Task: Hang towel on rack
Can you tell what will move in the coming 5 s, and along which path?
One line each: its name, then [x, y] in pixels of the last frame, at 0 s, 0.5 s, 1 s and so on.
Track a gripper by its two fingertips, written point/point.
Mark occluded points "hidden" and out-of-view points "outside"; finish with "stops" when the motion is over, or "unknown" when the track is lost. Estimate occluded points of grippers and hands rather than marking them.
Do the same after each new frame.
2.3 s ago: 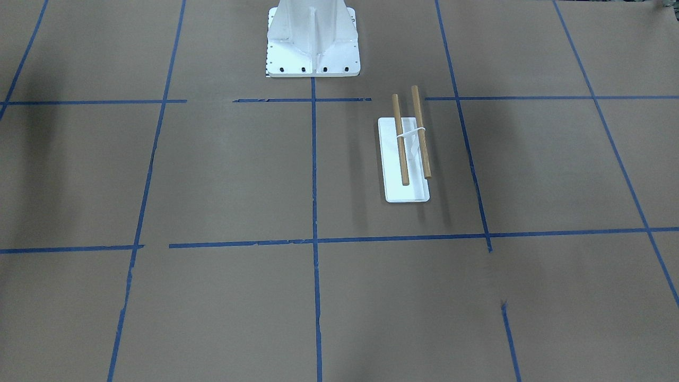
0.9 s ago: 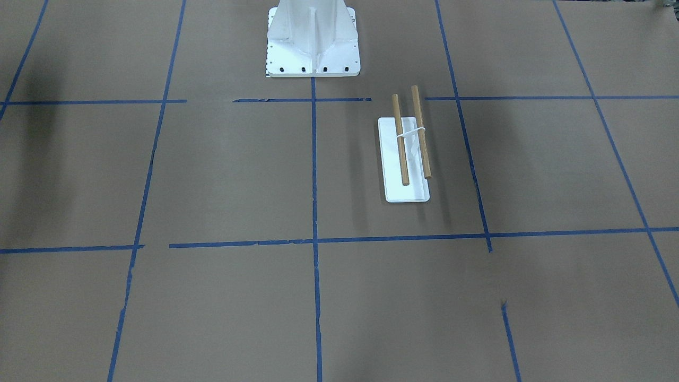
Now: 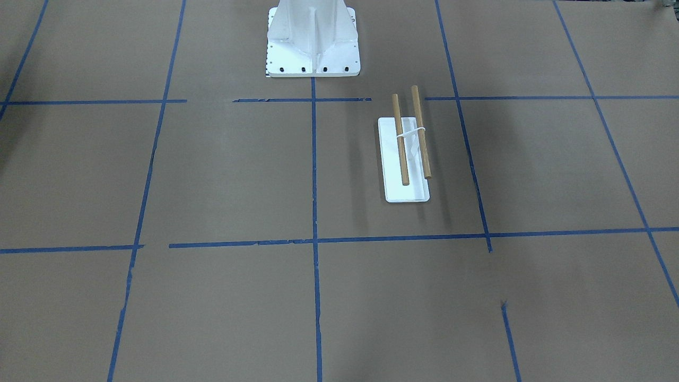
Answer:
purple towel: hidden hidden hidden hidden hidden hidden hidden [4, 193] [92, 178] [203, 159] [243, 149]
left gripper: outside outside outside outside outside outside outside outside outside [198, 121]/[206, 117] [215, 116]/[223, 112]
right gripper: outside outside outside outside outside outside outside [664, 137]/[678, 141] [588, 138]/[609, 146] [491, 140]/[522, 152] [426, 132]/[453, 141]

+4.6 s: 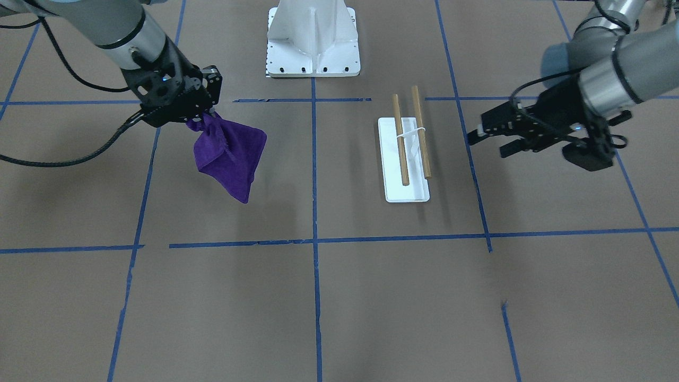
purple towel: [228, 155] [247, 147] [266, 139] [284, 132] [288, 130] [288, 129] [296, 132] [309, 140] [327, 145] [365, 140] [403, 136]
left gripper: [198, 121]/[206, 117] [220, 114]/[228, 110] [242, 108]/[249, 104] [261, 101]/[269, 98] [265, 98]/[272, 95] [266, 96]/[273, 93] [245, 99]/[262, 91] [205, 105]/[240, 88] [170, 111]/[219, 87] [150, 116]/[200, 94] [130, 120]/[182, 100]
right gripper: [469, 140]/[502, 154] [414, 129]/[439, 138] [359, 118]/[375, 121] [309, 108]/[317, 107] [294, 105]/[301, 105] [287, 104]/[292, 105] [295, 99]/[299, 101] [318, 91]/[321, 94] [348, 86]/[352, 89] [409, 92]/[413, 95] [470, 99]/[474, 101]

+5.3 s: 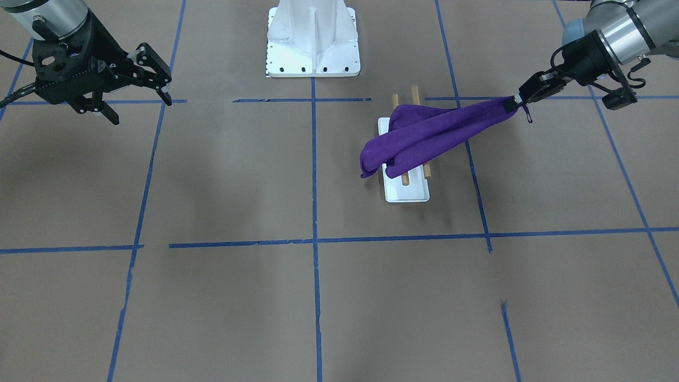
purple towel: [428, 134] [416, 140] [404, 146] stops
left gripper: [117, 123]/[170, 104] [73, 136]/[129, 117] [28, 148]/[88, 129] outside outside outside outside outside outside outside outside
right gripper: [510, 103]/[515, 105] [527, 120]/[537, 121] [543, 137]/[559, 137] outside outside outside outside outside outside outside [671, 126]/[678, 128]

